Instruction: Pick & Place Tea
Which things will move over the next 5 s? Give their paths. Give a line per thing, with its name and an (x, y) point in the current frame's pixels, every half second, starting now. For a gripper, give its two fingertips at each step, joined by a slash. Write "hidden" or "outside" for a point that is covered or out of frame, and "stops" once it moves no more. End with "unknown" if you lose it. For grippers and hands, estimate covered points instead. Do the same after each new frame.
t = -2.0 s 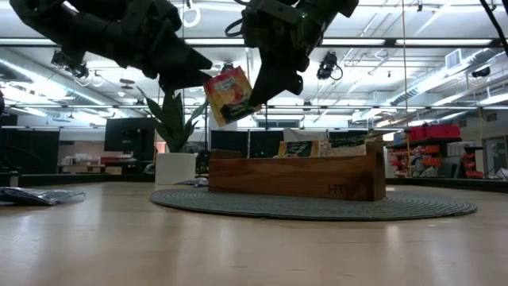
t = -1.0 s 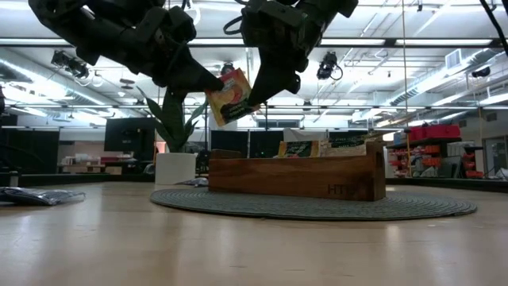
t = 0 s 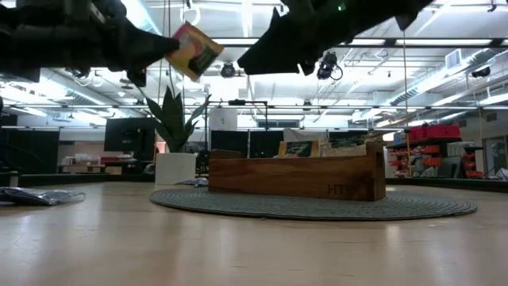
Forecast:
yellow and red tea packet: (193, 51) (185, 21) (185, 21) (186, 20) (186, 20) (202, 33) (253, 69) (286, 88) (301, 119) (300, 144) (294, 152)
robot's left gripper: (179, 45)/(179, 45) (169, 16)/(169, 15) (171, 13)/(171, 13) (171, 13)/(171, 13) (171, 13)/(171, 13) (175, 21)/(172, 15) (179, 49)/(176, 42) (179, 58)/(177, 52) stops
robot's right gripper: (239, 63)/(245, 70) (231, 22)/(237, 32) (211, 25)/(218, 34) (200, 7)/(205, 16) (203, 18)/(203, 19) (218, 28)/(218, 28) (269, 61)/(269, 61) (298, 74)/(298, 74) (309, 103)/(309, 103) (305, 122)/(305, 122) (301, 133)/(301, 133)

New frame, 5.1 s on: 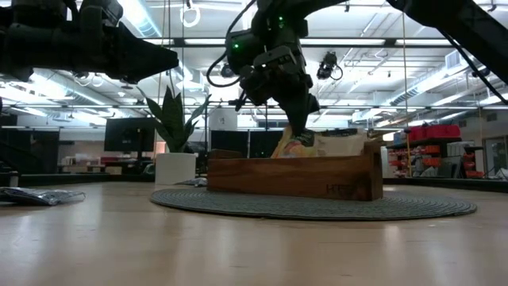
yellow and red tea packet: (293, 154) (293, 163) (293, 168) stops
robot's left gripper: (179, 61)/(177, 55) (179, 62)/(177, 56) (179, 66)/(177, 59) (179, 66)/(177, 59) (179, 66)/(177, 58) (181, 58)/(181, 50) (183, 65)/(185, 59) (183, 71)/(185, 67) stops
robot's right gripper: (299, 134)/(299, 134) (286, 131)/(290, 135) (231, 90)/(234, 94) (246, 63)/(248, 69) (282, 88)/(284, 91) (295, 111)/(299, 114) (302, 150)/(307, 154) (305, 172)/(311, 176) (305, 182)/(312, 185) (297, 178)/(303, 183) (296, 181)/(302, 185)

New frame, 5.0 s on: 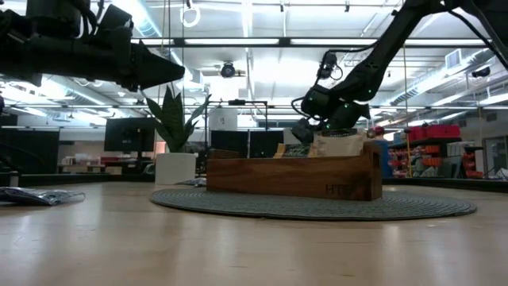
yellow and red tea packet: hidden hidden (279, 160) (272, 143) (257, 118) (240, 97) (233, 84) (229, 74) (229, 75) (231, 75) (233, 75)
robot's left gripper: (183, 74)/(185, 70) (183, 73)/(185, 69) (183, 73)/(185, 69) (183, 75)/(186, 70) (185, 82)/(188, 72) (194, 79)/(198, 69) (205, 75)/(210, 65) (219, 77)/(225, 69) (222, 80)/(223, 80) (216, 97)/(216, 97) (210, 103)/(210, 103)
robot's right gripper: (296, 181)/(302, 185) (298, 182)/(301, 184) (297, 176)/(297, 176) (288, 146)/(288, 146) (265, 122)/(265, 122) (250, 100)/(250, 100) (244, 86)/(244, 86) (242, 83)/(242, 83) (242, 84)/(242, 84) (257, 96)/(259, 98) (248, 63)/(248, 66)

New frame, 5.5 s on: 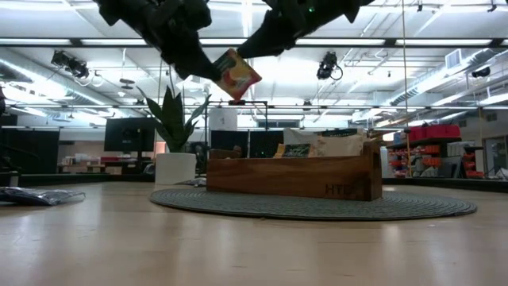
yellow and red tea packet: (236, 75) (237, 78) (238, 82) (237, 82) (242, 88) (258, 98) (277, 99) (288, 113) (286, 135) (282, 149) (283, 155)
robot's left gripper: (218, 78)/(218, 77) (220, 85)/(220, 84) (221, 83)/(221, 83) (220, 84)/(220, 84) (219, 85)/(219, 84) (210, 75)/(209, 73) (198, 72)/(198, 70) stops
robot's right gripper: (238, 52)/(238, 56) (237, 54)/(236, 59) (232, 59)/(231, 64) (231, 64)/(231, 64) (237, 74)/(237, 74) (256, 77)/(256, 77) (280, 81)/(280, 81) (299, 89)/(299, 89) (290, 110)/(290, 110) (287, 121)/(287, 121) (285, 115)/(290, 117)

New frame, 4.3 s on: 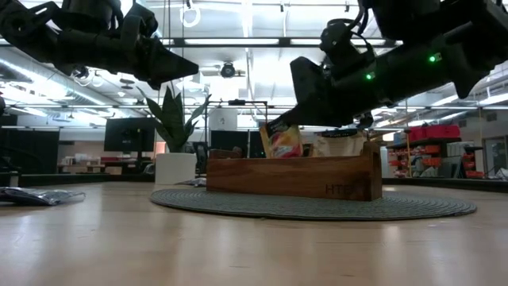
robot's left gripper: (198, 69)/(198, 67) (198, 69)/(198, 67) (198, 69)/(198, 67) (198, 71)/(198, 69) (197, 76)/(197, 74) (197, 75)/(197, 73) (197, 80)/(198, 78) (198, 79)/(198, 75) (214, 97)/(214, 94) (231, 117)/(231, 113) (238, 138)/(240, 130)
robot's right gripper: (286, 120)/(286, 120) (286, 127)/(289, 127) (279, 108)/(283, 110) (279, 112)/(281, 115) (273, 108)/(274, 111) (277, 116)/(279, 122) (259, 123)/(263, 130) (253, 115)/(256, 121) (274, 95)/(275, 99) (296, 91)/(298, 96) (299, 98)/(300, 101)

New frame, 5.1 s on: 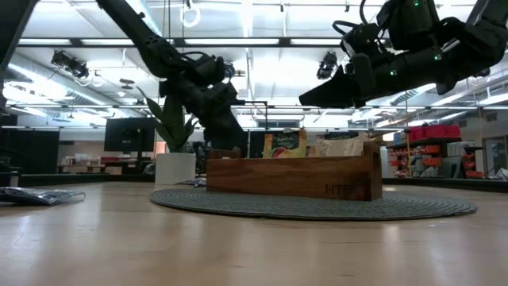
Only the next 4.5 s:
robot's left gripper: (241, 141)/(243, 133) (244, 156)/(245, 151) (243, 161)/(243, 157) (242, 171)/(241, 170) (248, 172)/(247, 173) (245, 184)/(244, 185) (244, 185)/(244, 185) (244, 170)/(244, 171) (241, 172)/(239, 174) (241, 178)/(237, 182)
robot's right gripper: (299, 100)/(300, 102) (300, 105)/(301, 107) (300, 107)/(302, 109) (301, 109)/(302, 111) (301, 109)/(302, 112) (302, 111)/(303, 114) stops

